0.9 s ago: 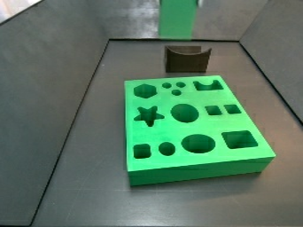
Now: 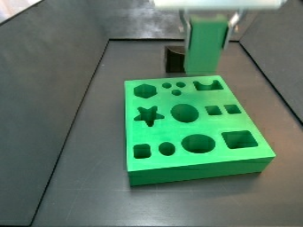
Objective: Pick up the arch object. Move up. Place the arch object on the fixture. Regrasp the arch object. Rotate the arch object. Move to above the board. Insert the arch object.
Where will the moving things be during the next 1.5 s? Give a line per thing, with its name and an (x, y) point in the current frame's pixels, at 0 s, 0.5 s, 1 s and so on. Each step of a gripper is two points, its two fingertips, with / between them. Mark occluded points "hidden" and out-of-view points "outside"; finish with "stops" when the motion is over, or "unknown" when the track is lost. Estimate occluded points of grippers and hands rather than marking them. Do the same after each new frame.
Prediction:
green arch block: (205, 45) (213, 55) (216, 63) (214, 66)
gripper: (216, 47)/(196, 47) (227, 64)/(208, 65) (225, 65)/(207, 66) (224, 74)/(207, 74)

